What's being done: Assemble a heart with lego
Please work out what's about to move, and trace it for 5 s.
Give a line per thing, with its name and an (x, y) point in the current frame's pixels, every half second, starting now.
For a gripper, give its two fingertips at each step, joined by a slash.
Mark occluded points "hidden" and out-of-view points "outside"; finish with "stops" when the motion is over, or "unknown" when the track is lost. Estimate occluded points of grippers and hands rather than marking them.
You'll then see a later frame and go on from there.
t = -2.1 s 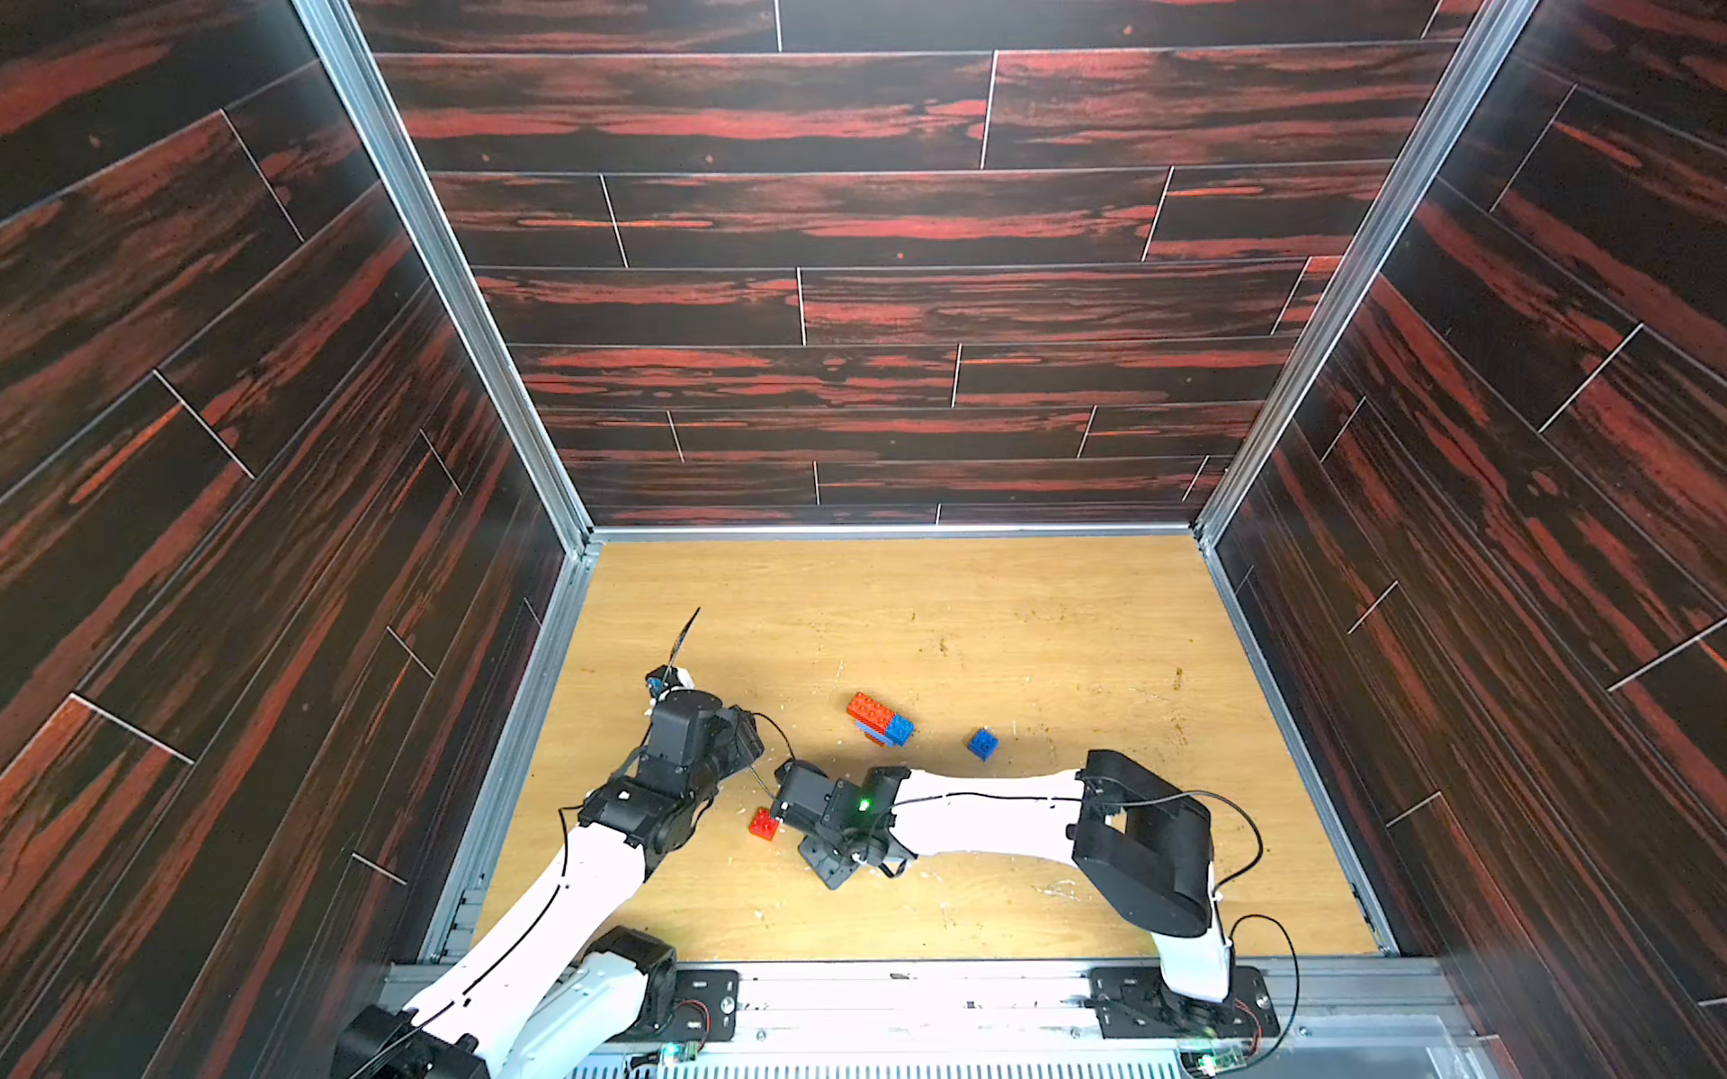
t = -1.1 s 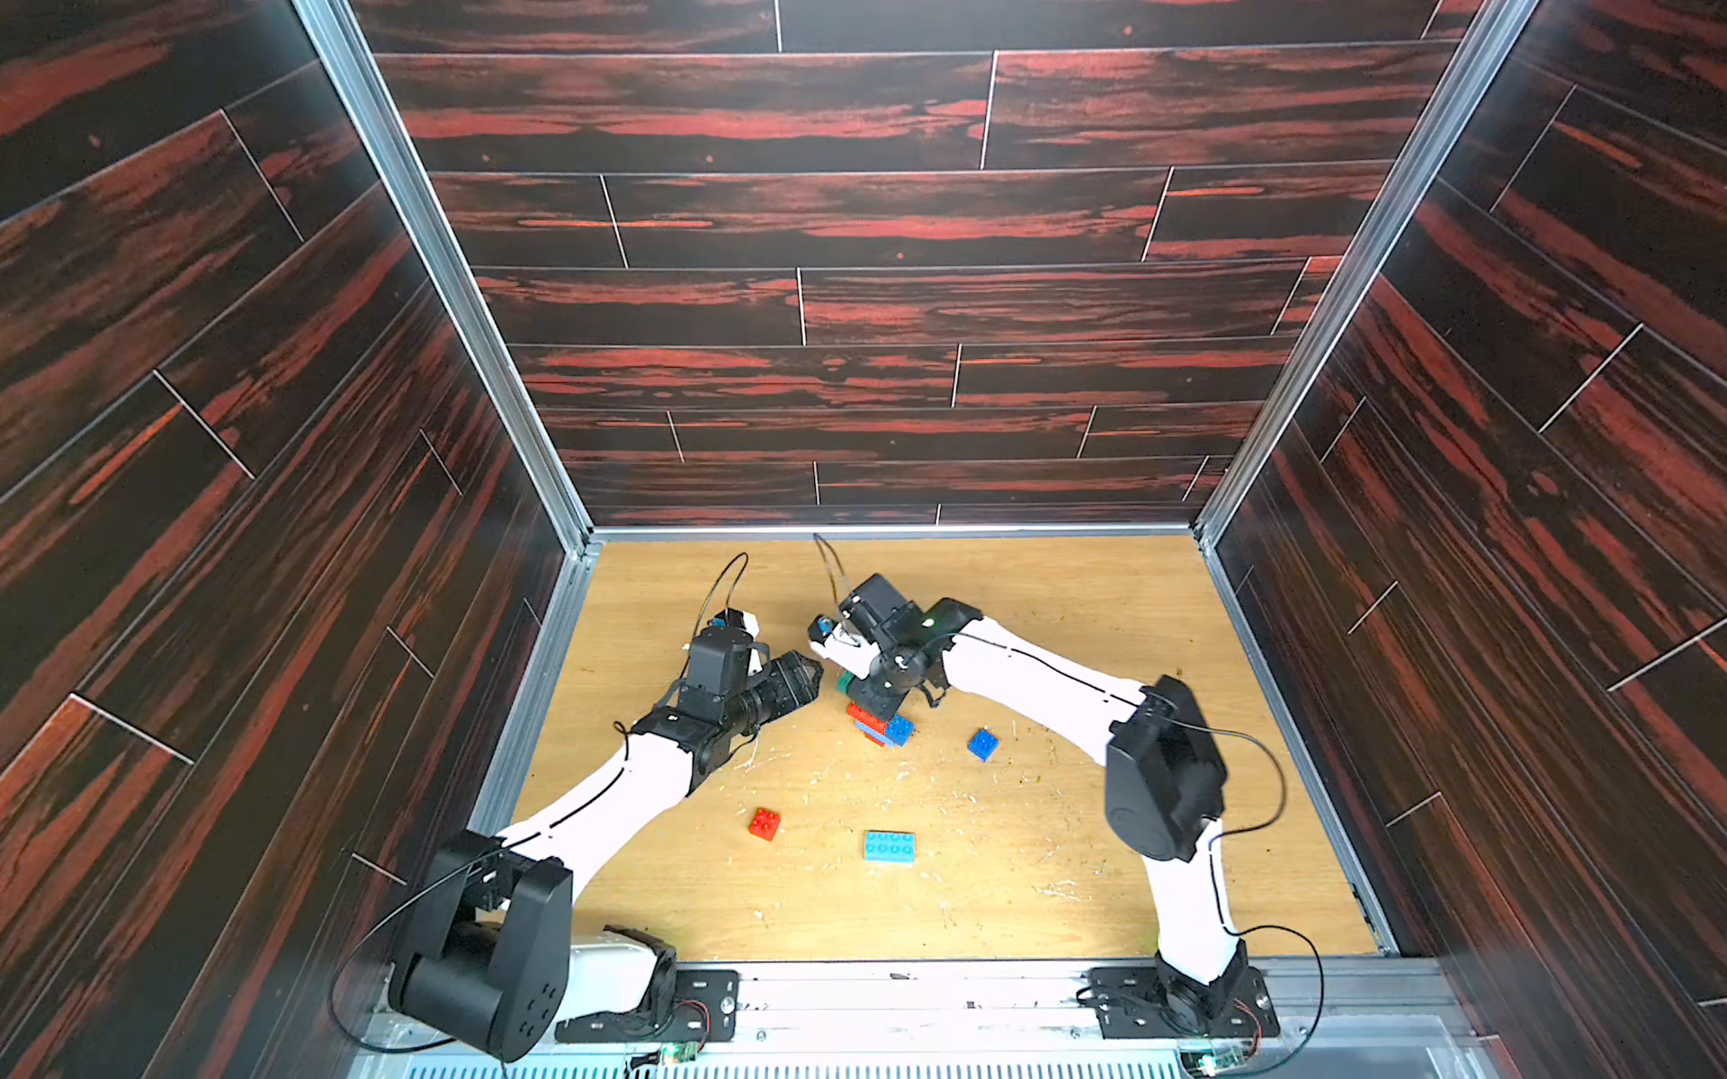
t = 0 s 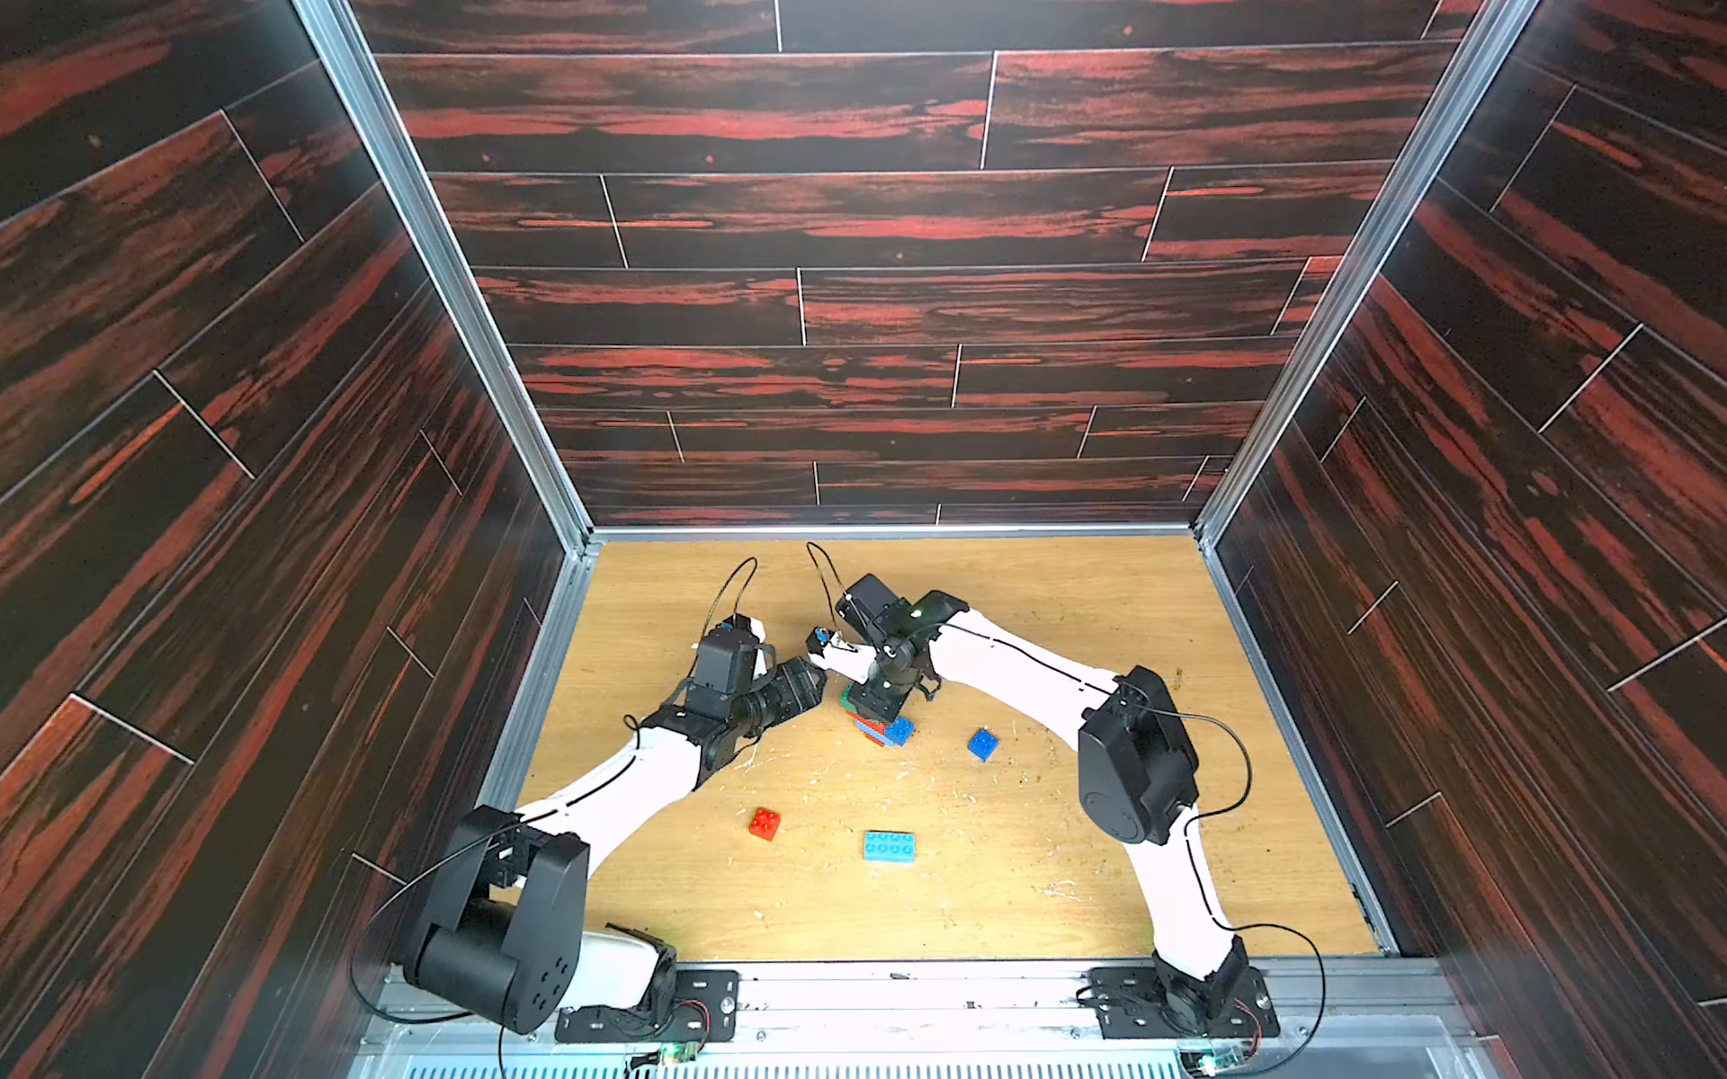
robot's left gripper: (787, 694)/(824, 676) (787, 696)/(824, 678) (787, 696)/(824, 678) (787, 699)/(825, 680) (789, 703)/(827, 684) (817, 694)/(860, 681) (823, 705)/(866, 696) (824, 707)/(865, 698) stops
robot's right gripper: (864, 713)/(873, 697) (857, 705)/(867, 690) (860, 708)/(869, 693) (861, 712)/(872, 698) (862, 724)/(883, 695) (899, 705)/(934, 684) (892, 717)/(927, 699) stops

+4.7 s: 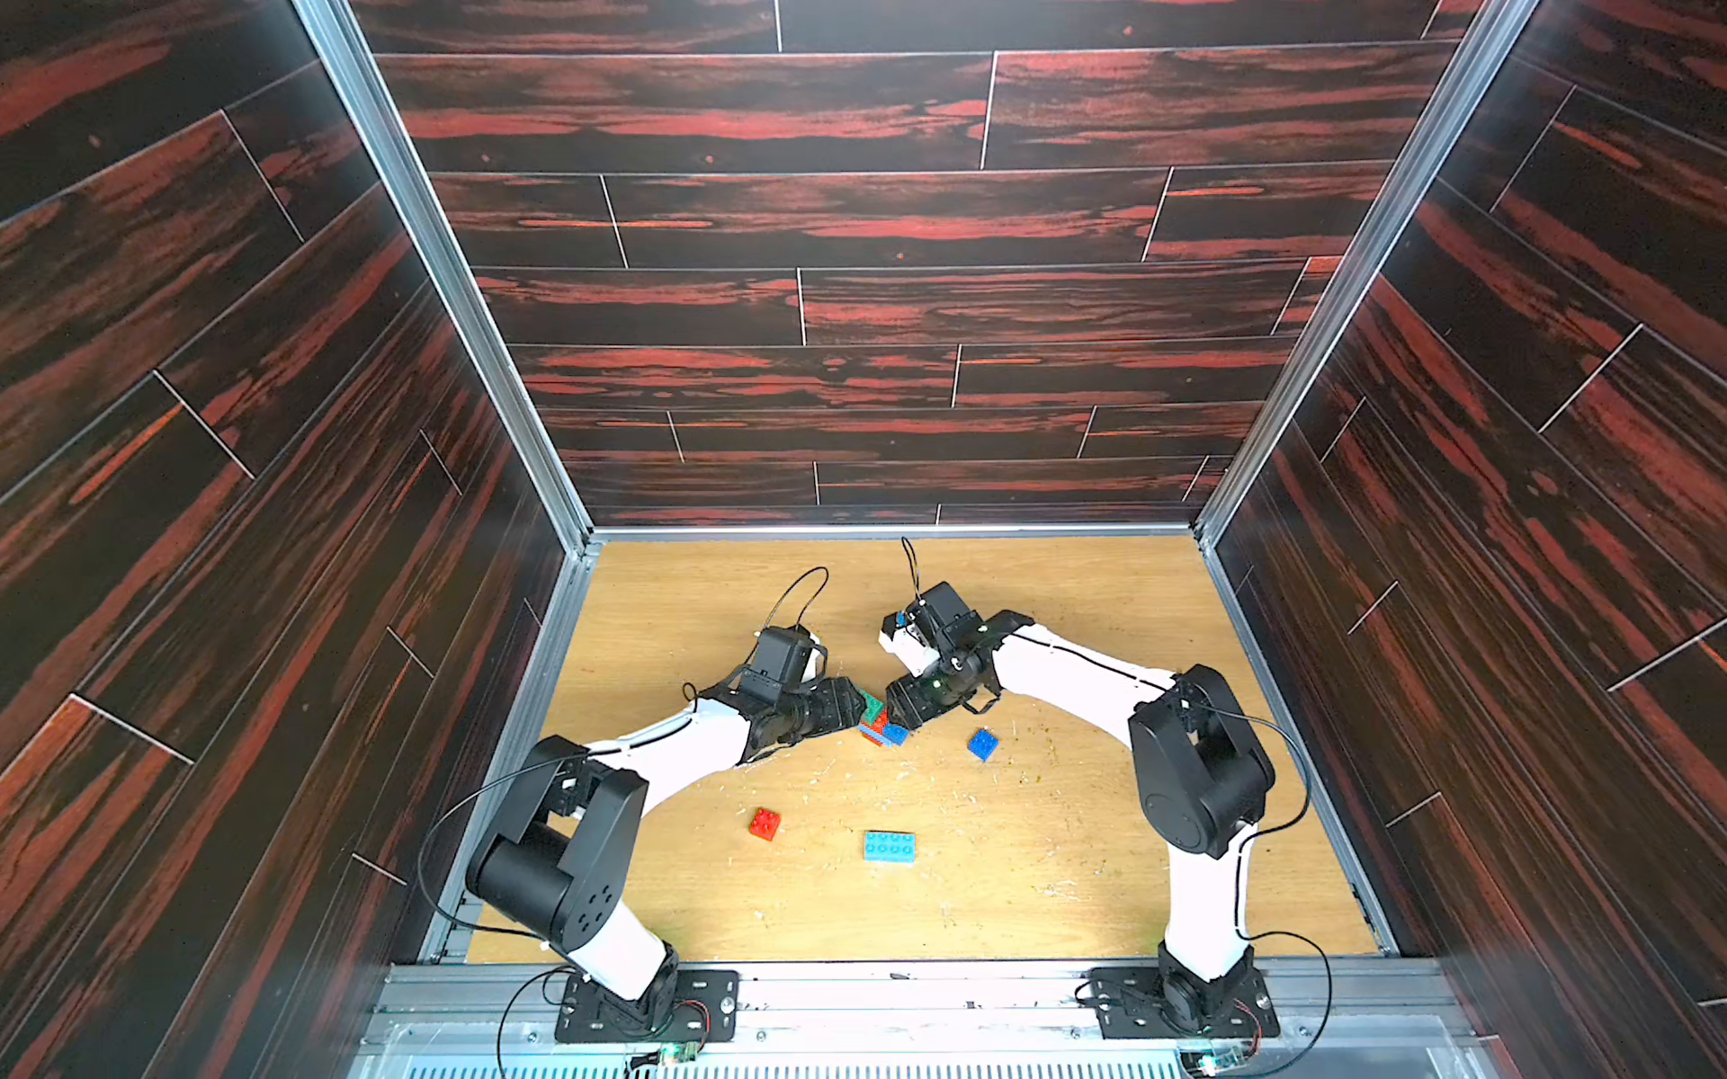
robot's left gripper: (826, 719)/(864, 709) (827, 718)/(866, 705) (831, 719)/(868, 702) (826, 719)/(863, 702) (829, 715)/(869, 696) (830, 714)/(870, 694) (833, 715)/(870, 694) (823, 710)/(864, 691) (811, 703)/(852, 683) (803, 716)/(843, 697) (760, 705)/(806, 689)
robot's right gripper: (892, 717)/(923, 701) (890, 718)/(919, 702) (887, 717)/(915, 702) (886, 717)/(913, 702) (884, 716)/(912, 701) (884, 716)/(912, 701) (882, 716)/(911, 701) (885, 718)/(913, 703) (887, 718)/(915, 702) (883, 713)/(913, 696) (895, 825)/(924, 791)

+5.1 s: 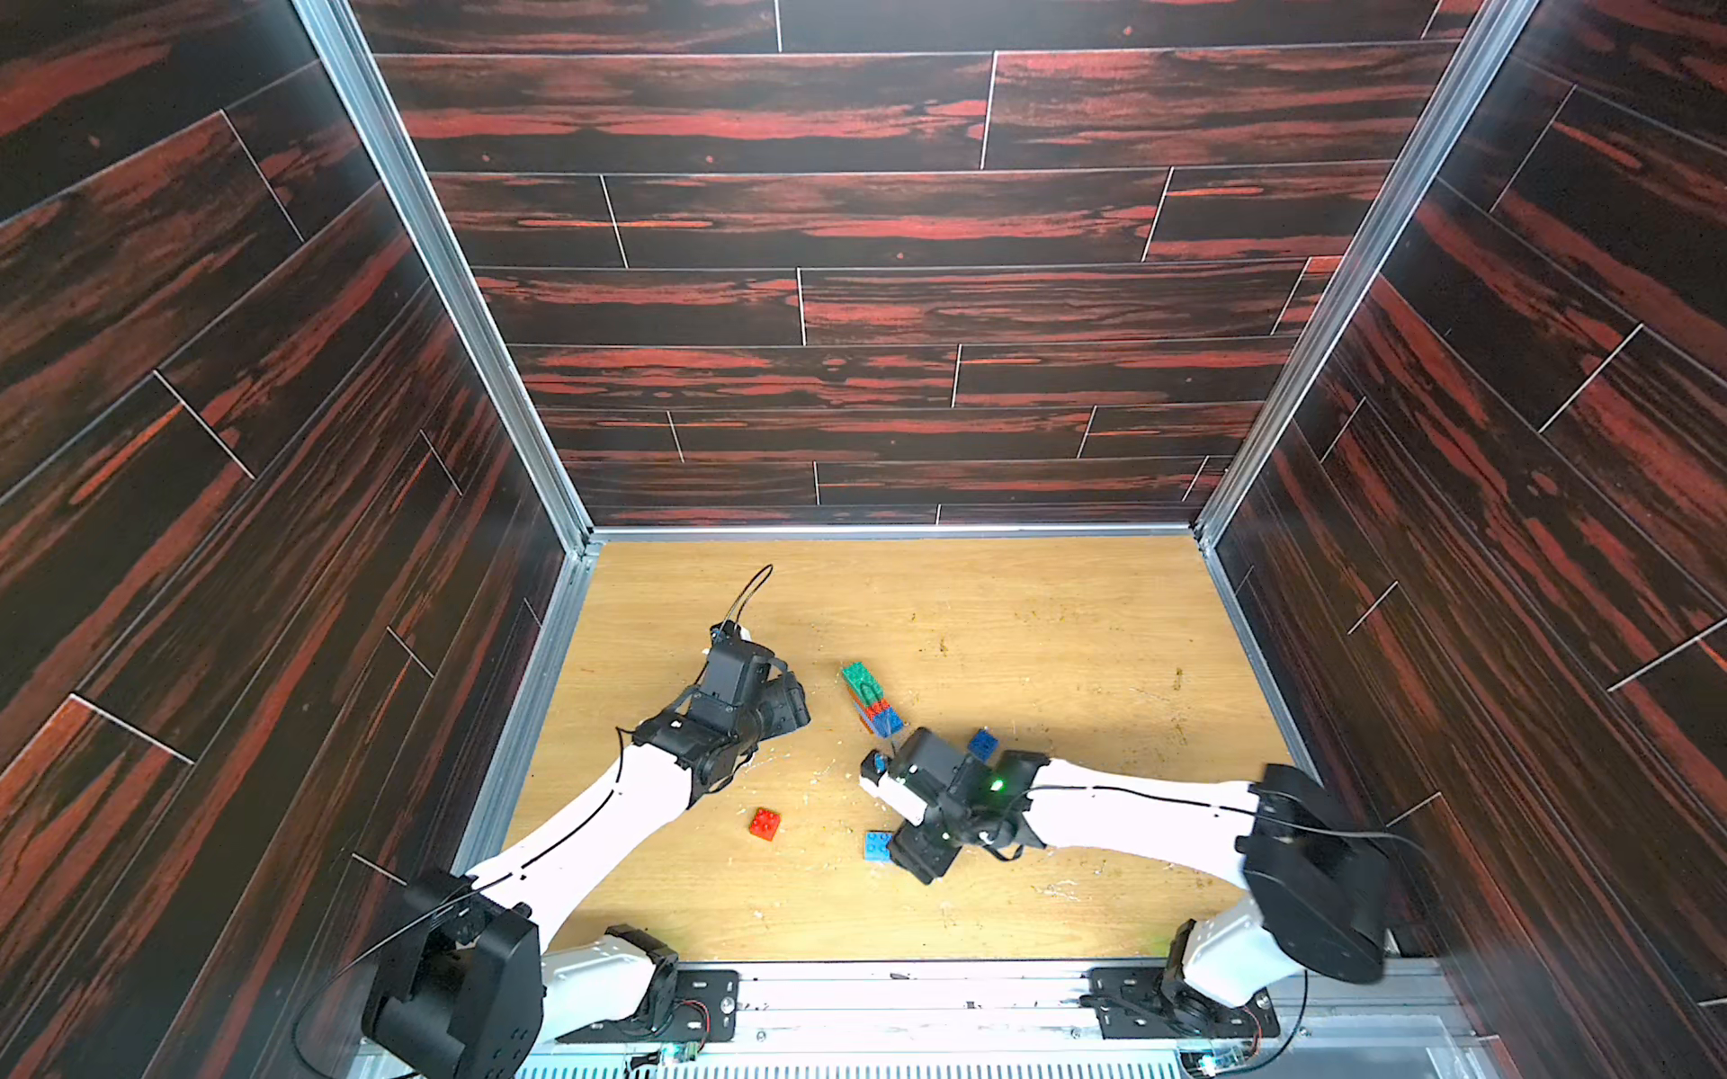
light blue lego brick: (888, 847) (887, 825) (885, 753) hidden hidden hidden hidden hidden (899, 718) stops
robot's left gripper: (755, 707)/(801, 691) (741, 714)/(788, 698) (769, 681)/(816, 665) (808, 654)/(846, 644) (830, 661)/(858, 653) (840, 666)/(863, 658) (839, 668)/(861, 661) (837, 674)/(860, 666) (838, 676)/(861, 668) stops
robot's right gripper: (895, 859)/(922, 820) (884, 847)/(896, 828) (881, 750)/(896, 738) (891, 736)/(907, 725) (883, 724)/(899, 713) (884, 722)/(900, 712) (881, 722)/(903, 708) (879, 715)/(912, 695) (888, 699)/(924, 680) (898, 702)/(932, 684) (899, 707)/(934, 690)

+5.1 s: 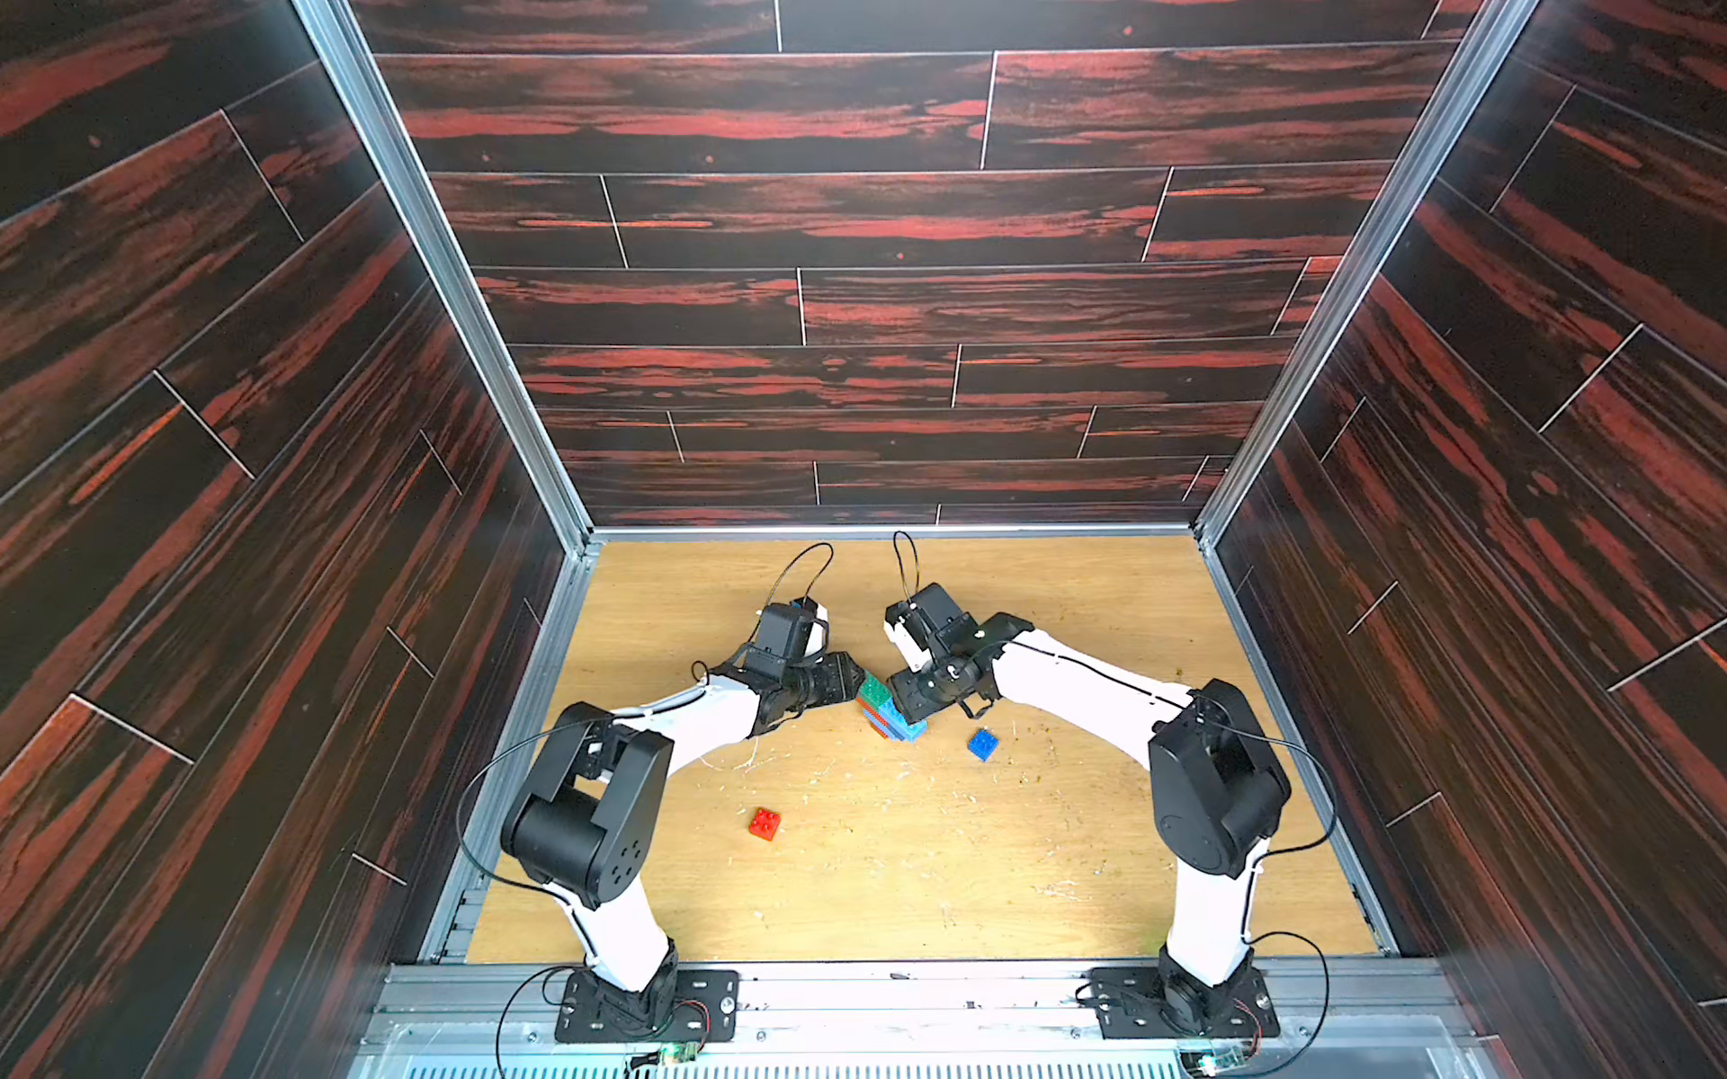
robot's right gripper: (898, 705)/(932, 688) (894, 703)/(931, 685) (960, 717)/(1005, 706) (958, 745)/(996, 749) (967, 726)/(987, 727) (908, 689)/(926, 680) (901, 717)/(917, 707) stops

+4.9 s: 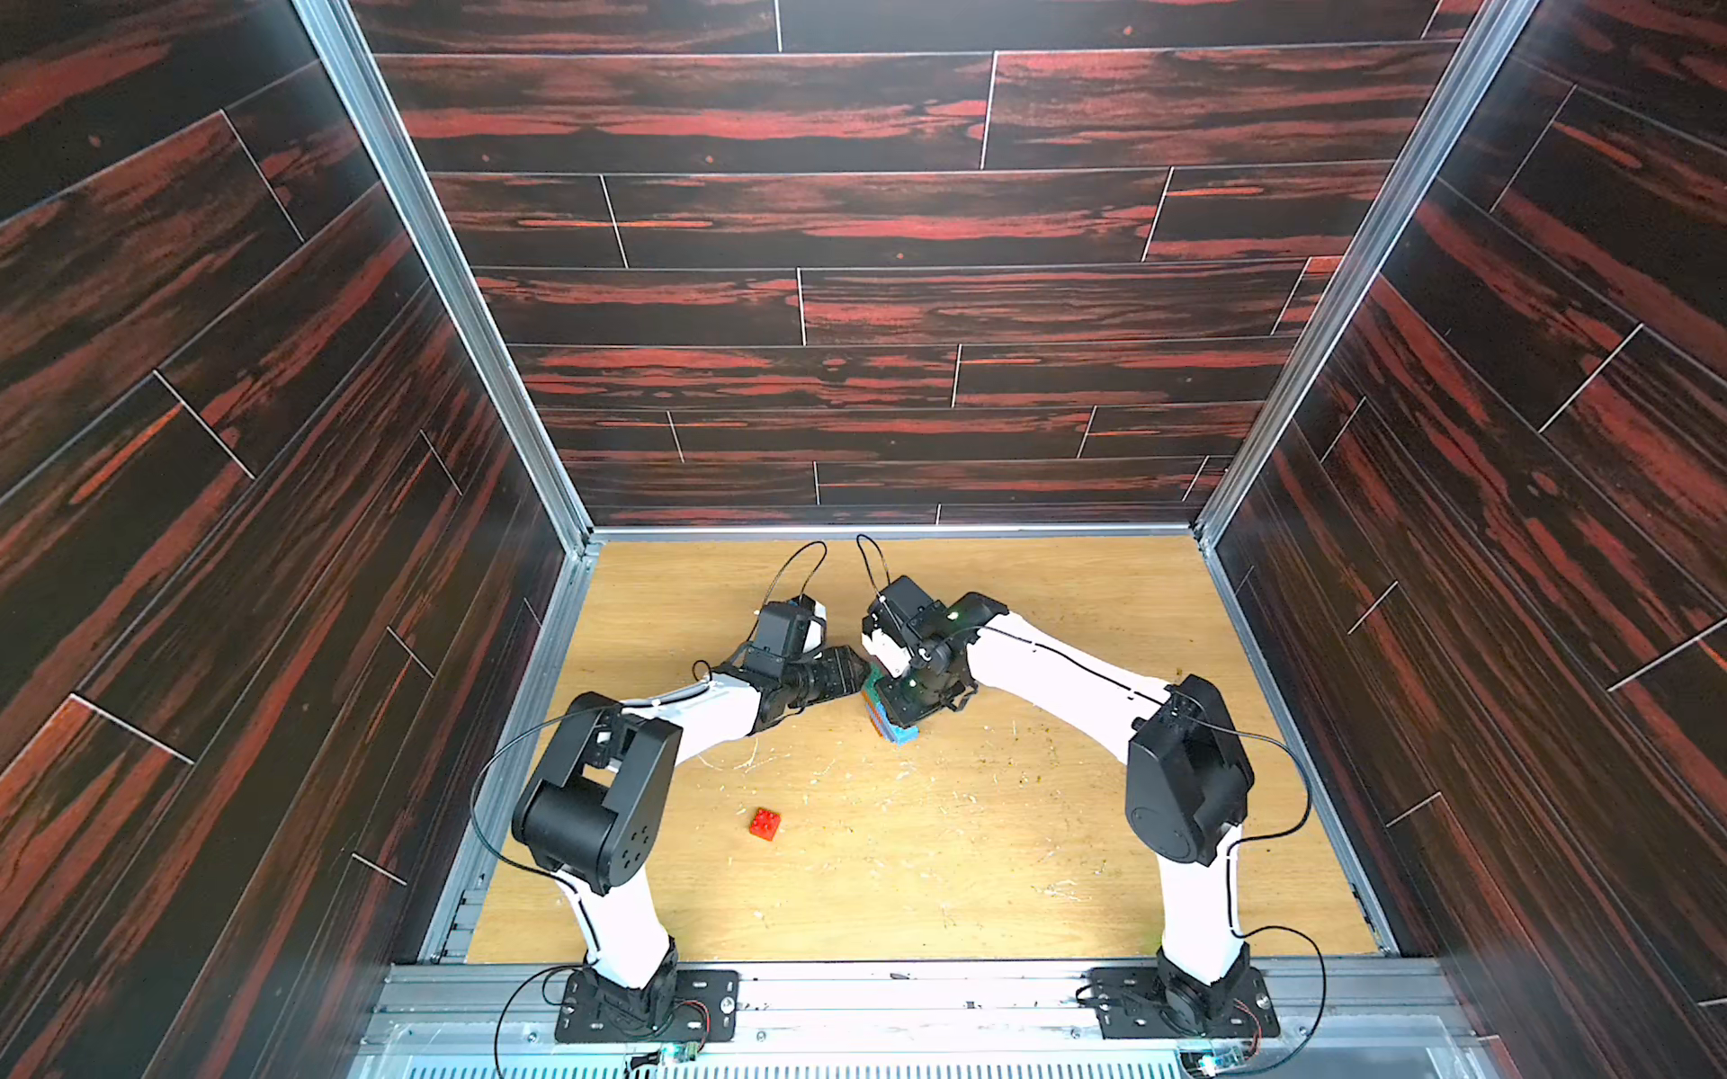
robot's right gripper: (891, 718)/(908, 709) (891, 718)/(909, 709) (884, 720)/(909, 706) (879, 710)/(910, 693) (905, 696)/(939, 682) (899, 702)/(932, 688) (893, 707)/(925, 692) (893, 706)/(926, 691) (894, 703)/(925, 689) (888, 696)/(924, 679) (903, 732)/(945, 710)

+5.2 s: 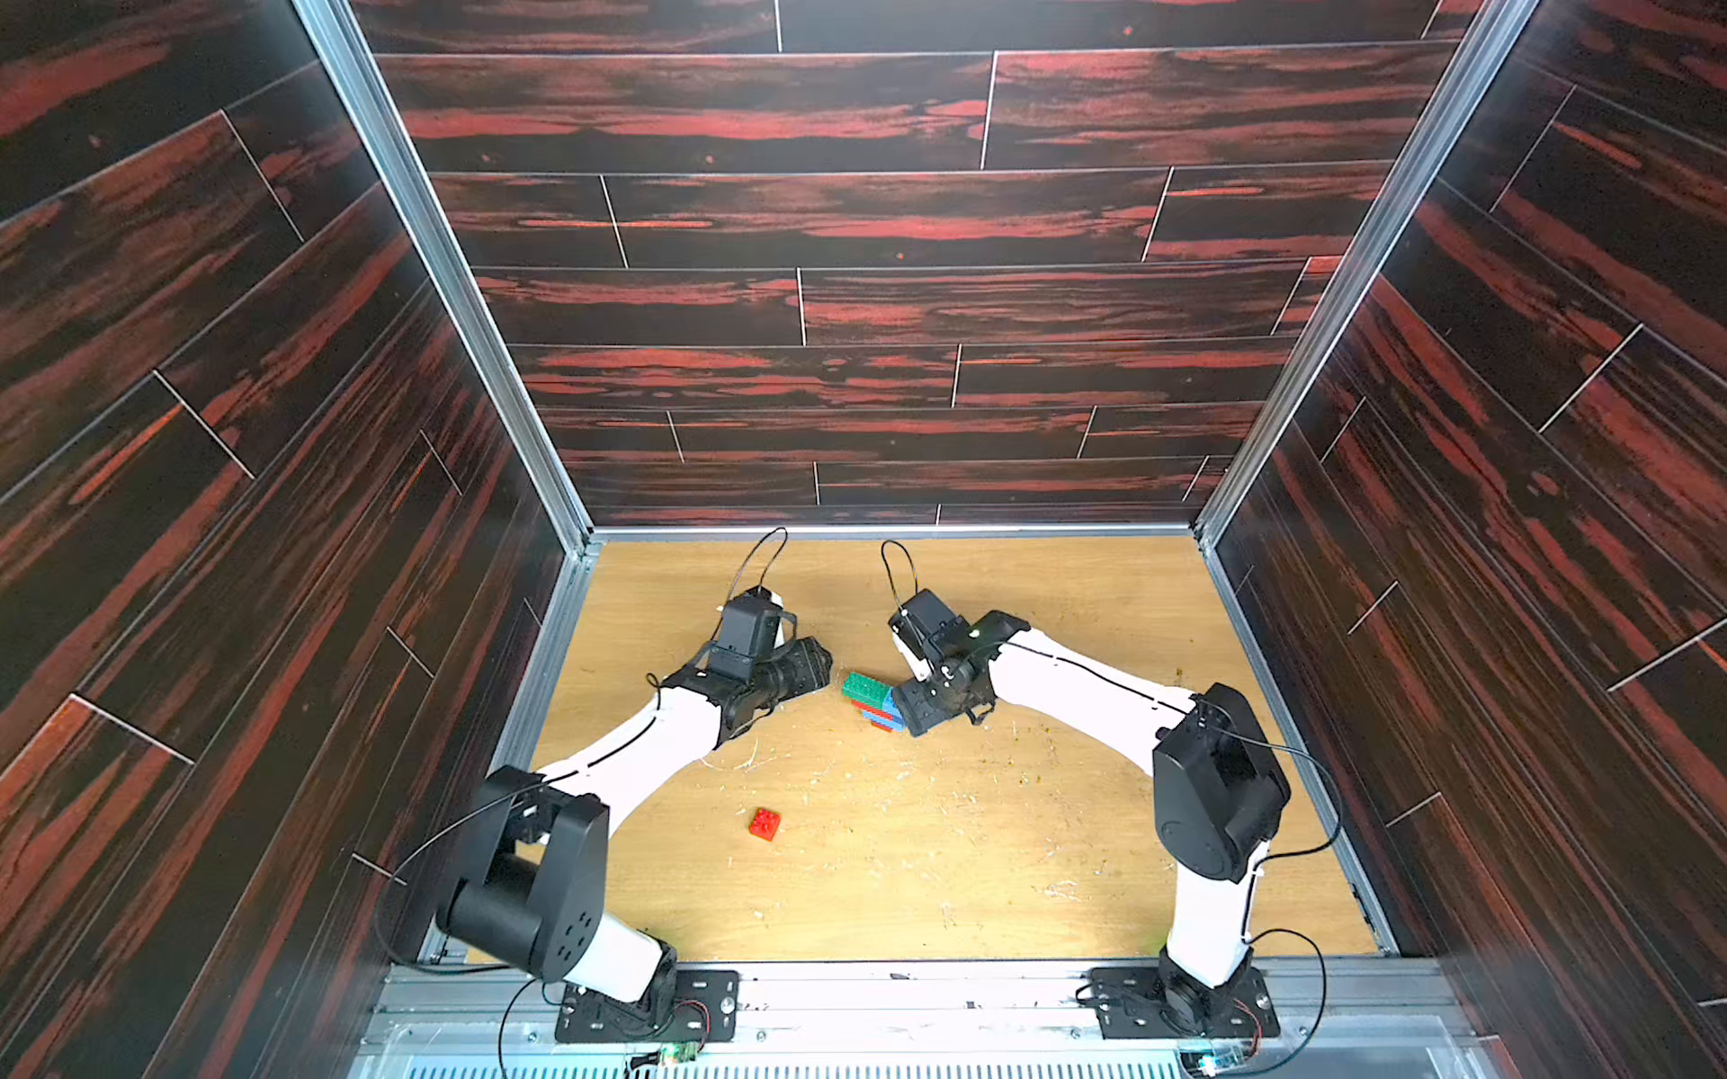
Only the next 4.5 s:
robot's left gripper: (797, 670)/(829, 658) (714, 684)/(752, 665) (647, 738)/(682, 707) (651, 738)/(685, 707) (667, 733)/(700, 703) (727, 694)/(757, 667) (754, 693)/(784, 668) stops
robot's right gripper: (908, 718)/(951, 696) (813, 783)/(844, 747) (755, 846)/(779, 814) (749, 835)/(768, 807) (765, 811)/(777, 792) (848, 676)/(858, 659) stops

